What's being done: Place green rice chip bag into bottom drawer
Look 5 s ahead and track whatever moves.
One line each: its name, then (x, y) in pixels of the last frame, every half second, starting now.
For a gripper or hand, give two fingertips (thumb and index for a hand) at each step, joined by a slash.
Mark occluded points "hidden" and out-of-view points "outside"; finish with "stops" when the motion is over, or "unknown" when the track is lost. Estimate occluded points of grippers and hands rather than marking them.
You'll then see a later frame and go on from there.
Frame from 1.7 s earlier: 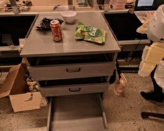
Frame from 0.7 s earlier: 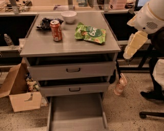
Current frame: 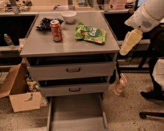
green rice chip bag: (90, 33) (90, 33) (90, 33) (90, 33) (90, 33) (90, 33) (90, 33) (90, 33) (90, 33) (89, 33) (91, 27)
robot gripper: (122, 54)/(125, 23) (116, 47)/(120, 22) (111, 42)/(116, 20) (105, 40)/(112, 19) (101, 40)/(109, 20) (96, 39)/(105, 20) (90, 38)/(99, 20) (85, 37)/(95, 21) (83, 39)/(92, 23) (84, 39)/(90, 28) (87, 31)/(90, 25)
human hand on the left: outside (152, 16)/(148, 14) (151, 16)/(146, 14) outside outside outside outside (149, 15)/(144, 13) (147, 15)/(141, 13) (146, 16)/(140, 15) (149, 18)/(143, 17)

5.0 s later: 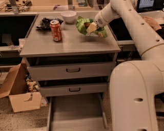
green rice chip bag: (91, 27) (93, 22) (92, 21) (90, 24) (91, 38) (92, 52) (91, 59) (91, 72) (90, 85) (90, 93) (90, 101)
robot gripper: (87, 31)/(90, 25) (89, 26)/(92, 20) (88, 26)/(91, 20) (87, 29)/(90, 23) (88, 43)/(90, 36) (88, 57)/(91, 49) (88, 64)/(90, 56) (88, 77)/(90, 70) (87, 90)/(89, 83) (87, 97)/(89, 91) (87, 105)/(89, 99)
human hand on the left: (149, 18)/(143, 17) outside outside outside outside outside outside (154, 16)/(148, 14) (153, 17)/(147, 14) stops

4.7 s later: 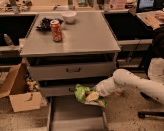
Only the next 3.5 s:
green rice chip bag: (90, 96) (90, 104) (91, 112) (91, 118) (89, 119) (86, 120) (80, 120) (75, 119)
robot gripper: (86, 100)/(88, 94) (87, 107)/(89, 102) (88, 115)/(90, 110) (88, 120)/(89, 116) (86, 121)/(88, 117) (83, 122)/(86, 117) (78, 121)/(80, 117) (73, 120)/(75, 116)
human hand on the right: (159, 17)/(155, 15) (158, 17)/(155, 15) (158, 17)/(155, 15) (158, 17)/(154, 15) (158, 17)/(154, 15) (158, 18)/(154, 16) (158, 18)/(155, 16) (161, 17)/(158, 14)

